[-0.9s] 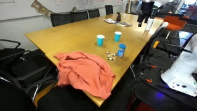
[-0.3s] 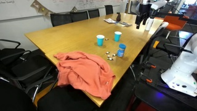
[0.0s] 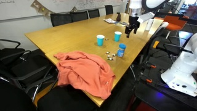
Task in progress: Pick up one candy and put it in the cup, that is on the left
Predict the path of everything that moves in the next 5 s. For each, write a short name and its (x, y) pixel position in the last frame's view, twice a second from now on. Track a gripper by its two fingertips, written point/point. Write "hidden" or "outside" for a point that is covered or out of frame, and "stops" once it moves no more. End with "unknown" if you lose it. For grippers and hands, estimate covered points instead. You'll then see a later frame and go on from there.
small wrapped candy: (110, 59) (110, 59) (110, 59) (110, 59) (110, 59) (110, 58) (107, 50) (105, 39) (104, 29) (101, 32) (100, 37)
gripper: (134, 34)/(128, 37) (123, 46)/(116, 50) (117, 53)/(111, 55) (116, 56)/(110, 59) (115, 57)/(109, 60) (113, 58)/(110, 60) (110, 57)/(109, 58) (106, 37)/(104, 37) (105, 29)/(103, 29) (102, 32)/(101, 32) (101, 34)/(98, 34)

